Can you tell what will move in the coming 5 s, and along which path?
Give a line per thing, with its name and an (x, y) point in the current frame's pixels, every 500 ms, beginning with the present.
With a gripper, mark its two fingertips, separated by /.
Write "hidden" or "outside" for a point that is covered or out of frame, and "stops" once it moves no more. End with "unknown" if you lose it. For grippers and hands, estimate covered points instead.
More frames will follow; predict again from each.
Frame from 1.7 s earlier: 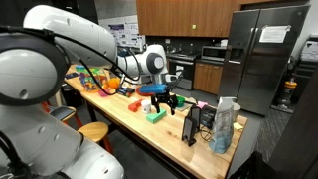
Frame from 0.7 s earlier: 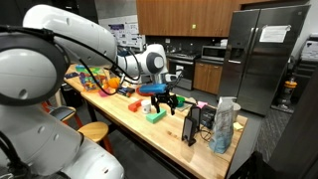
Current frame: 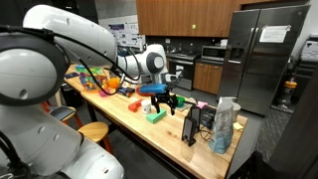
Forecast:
gripper: (173, 115)/(160, 113) (173, 115)/(160, 113) (173, 115)/(159, 113) (172, 111)/(159, 109) (174, 106)/(162, 104) (169, 109)/(156, 107) (165, 114)/(150, 112) (138, 130)/(124, 130) (134, 128)/(122, 131) (145, 115)/(134, 117) (151, 110)/(140, 111)

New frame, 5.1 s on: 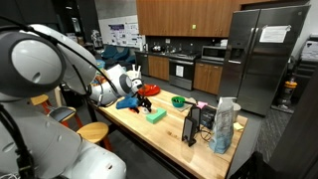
gripper: (151, 111)/(140, 112) (149, 116)/(138, 117) (149, 117)/(138, 118) (148, 117)/(138, 118) (148, 116)/(138, 116) (147, 117)/(139, 116) (147, 117)/(139, 115) (147, 117)/(139, 115) (150, 114)/(142, 113) (149, 115)/(143, 113) (154, 132)/(147, 129)

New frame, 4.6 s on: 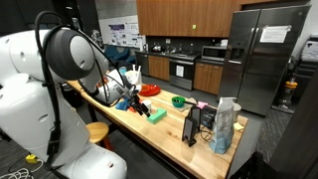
gripper: (150, 116)/(143, 114) (154, 132)/(147, 129) (156, 129)/(148, 125) (159, 113)/(151, 109) (150, 113)/(141, 109) (144, 118)/(136, 115) (149, 116)/(140, 114) (149, 116)/(140, 114) (149, 116)/(140, 114) (150, 115)/(141, 113) (151, 118)/(143, 116)

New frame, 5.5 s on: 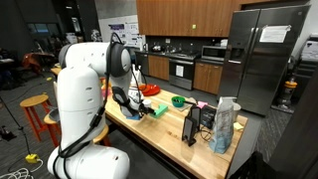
gripper: (155, 114)/(148, 113) (155, 111)/(147, 110) (155, 106)/(147, 104) (154, 91)/(146, 89) (143, 93)/(134, 91) (137, 102)/(128, 98) (135, 102)/(126, 98) (137, 96)/(128, 92) (145, 96)/(135, 94) (152, 95)/(143, 94) (152, 86)/(143, 87)

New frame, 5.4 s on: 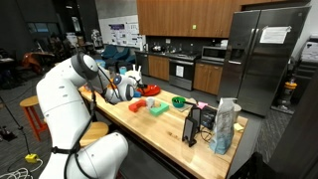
white cup: (150, 103) (151, 103) (159, 103) stops
gripper: (147, 87)/(138, 87) (145, 99)/(136, 97) (155, 102)/(146, 101) (156, 102)/(148, 101) (148, 95)/(139, 93) (135, 97)/(125, 94) (127, 100)/(117, 97) (130, 101)/(120, 98) (129, 101)/(119, 99) (133, 103)/(123, 103) (137, 101)/(128, 103)

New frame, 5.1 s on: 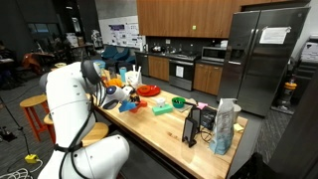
green L-shaped foam block: (162, 109) (162, 109) (167, 110) (172, 112) stops
white cup: (160, 103) (160, 103) (165, 104) (168, 106) stops
red foam block: (138, 106) (145, 106) (153, 107) (159, 109) stops
gripper: (139, 101)/(130, 103) (150, 100)/(142, 105) (157, 101)/(151, 107) (163, 105)/(157, 110) (155, 101)/(148, 105) (151, 97)/(143, 98) (149, 93)/(140, 91) (147, 91)/(138, 86) (138, 96)/(129, 90) (134, 114)/(124, 106) (137, 108)/(126, 101)

